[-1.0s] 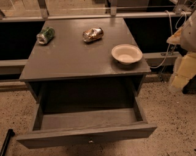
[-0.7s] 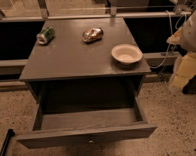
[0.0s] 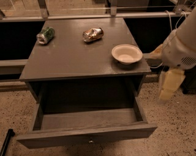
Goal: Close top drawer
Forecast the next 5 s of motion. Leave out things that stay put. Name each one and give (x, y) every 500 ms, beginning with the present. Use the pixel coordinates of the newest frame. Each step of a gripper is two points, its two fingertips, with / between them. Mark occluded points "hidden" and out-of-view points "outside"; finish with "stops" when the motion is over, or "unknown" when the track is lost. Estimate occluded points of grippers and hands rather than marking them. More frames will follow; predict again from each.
gray wooden top drawer: (88, 112) (88, 112) (88, 112) (88, 112) (88, 112) (88, 112) (88, 112) (88, 109) (88, 102) (88, 102) (88, 99)
robot gripper with yellow fingers: (149, 56)/(161, 101) (136, 95)/(142, 120) (136, 118)/(136, 121) (132, 125)/(133, 128) (124, 138)/(125, 142) (120, 142)/(121, 145) (113, 143)/(113, 146) (113, 139)/(112, 141) (110, 130)/(110, 133) (110, 128)/(110, 130) (110, 122)/(110, 124)

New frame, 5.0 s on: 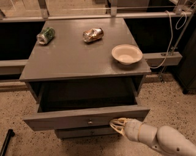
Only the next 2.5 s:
gray wooden top drawer: (88, 99) (88, 96) (87, 93) (87, 89) (87, 86) (87, 84)
robot gripper with yellow fingers: (110, 122)/(110, 124) (108, 118)/(107, 120) (105, 114)/(105, 116) (102, 110)/(102, 112) (100, 107)/(100, 109) (98, 105)/(98, 108)

